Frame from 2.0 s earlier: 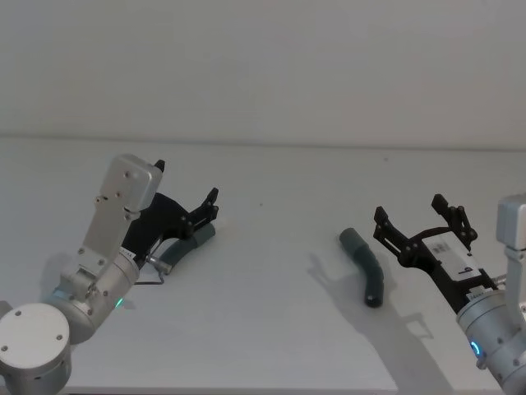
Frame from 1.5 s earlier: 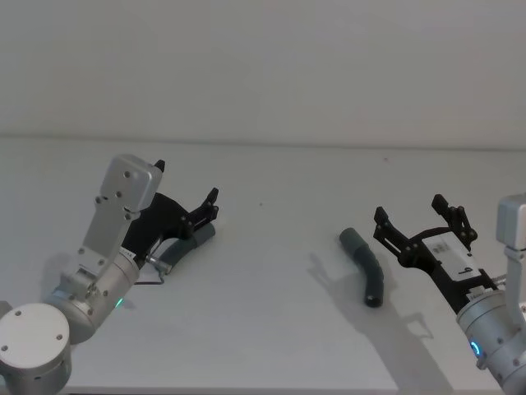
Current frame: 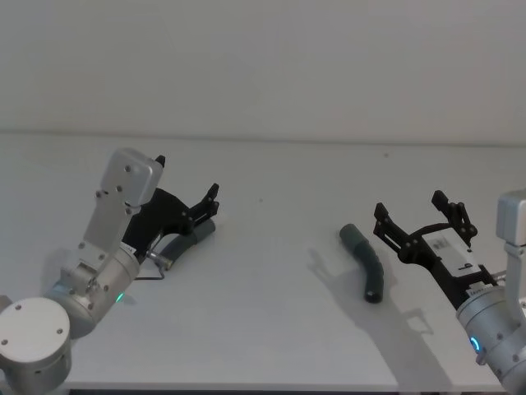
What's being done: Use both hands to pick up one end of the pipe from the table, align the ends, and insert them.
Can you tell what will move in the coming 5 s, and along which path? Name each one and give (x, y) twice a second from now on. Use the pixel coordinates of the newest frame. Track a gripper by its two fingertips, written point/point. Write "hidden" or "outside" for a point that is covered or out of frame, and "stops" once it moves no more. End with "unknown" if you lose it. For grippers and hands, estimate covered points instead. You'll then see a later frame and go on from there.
robot's left gripper: (177, 165)/(228, 195) (178, 171)/(228, 203) (175, 186)/(220, 221) (171, 195)/(212, 229) (165, 201)/(205, 233) (164, 204)/(202, 235) (170, 205)/(207, 235) (182, 210)/(218, 240) (187, 211)/(223, 242) (188, 214)/(224, 243) (188, 217)/(224, 246)

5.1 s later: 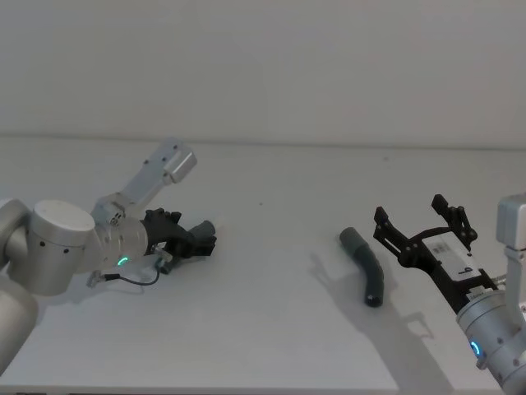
robot's left gripper: (189, 219)/(224, 246) (197, 226)/(217, 241) (200, 229)/(213, 239) stops
robot's right gripper: (380, 214)/(436, 201) (380, 214)/(436, 201) (379, 214)/(435, 200) (358, 226)/(409, 210) (339, 248)/(385, 231) (334, 255)/(377, 240) (333, 264)/(375, 248) (336, 268)/(376, 252) (337, 269)/(376, 253) (344, 266)/(368, 256) (352, 263)/(363, 259)

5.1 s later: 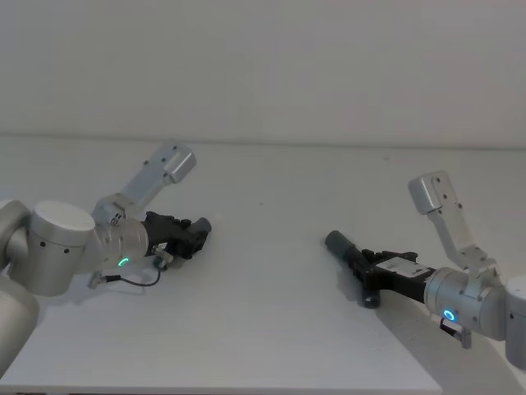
gray hose with white connector: (187, 239) (187, 239) (197, 227) (206, 215) (205, 218) (204, 222) (210, 228) (214, 234) stops
gray corrugated hose with socket: (358, 266) (357, 260) (355, 228) (355, 205) (351, 220) (346, 250) (336, 265) (328, 271) (323, 271) (319, 270) (318, 269)
robot's left gripper: (201, 229)/(214, 239) (201, 229)/(214, 239) (212, 212)/(225, 224) (229, 205)/(238, 220) (228, 213)/(234, 230) (228, 217)/(232, 235) (236, 222)/(239, 241) (239, 226)/(241, 245) stops
robot's right gripper: (352, 263)/(363, 259) (351, 259)/(361, 255) (349, 225)/(360, 222) (350, 199)/(360, 194) (343, 220)/(351, 211) (338, 255)/(344, 244) (326, 270)/(331, 258) (316, 274)/(321, 262) (311, 275)/(316, 263) (307, 272)/(312, 261) (307, 271)/(312, 261)

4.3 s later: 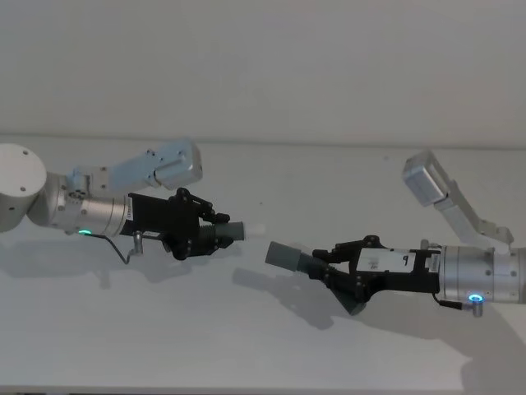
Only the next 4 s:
gray hose with white connector: (213, 235) (212, 235) (211, 236) (211, 238) (212, 241) (213, 242) (215, 244) (216, 253) (216, 253)
gray corrugated hose with socket: (320, 271) (318, 270) (317, 268) (317, 266) (315, 263) (313, 261) (310, 260) (307, 260) (306, 257)
robot's left gripper: (239, 227)/(240, 246) (238, 228)/(240, 247) (238, 230)/(239, 248) (237, 232)/(238, 251) (238, 234)/(239, 253) (239, 236)/(241, 254) (242, 238)/(243, 256) (243, 249)/(242, 268) (243, 253)/(242, 272)
robot's right gripper: (309, 274)/(313, 262) (307, 272)/(312, 261) (307, 270)/(312, 260) (307, 268)/(312, 259) (305, 264)/(311, 255) (302, 262)/(308, 253) (299, 262)/(304, 253) (297, 260)/(302, 250) (295, 261)/(300, 251)

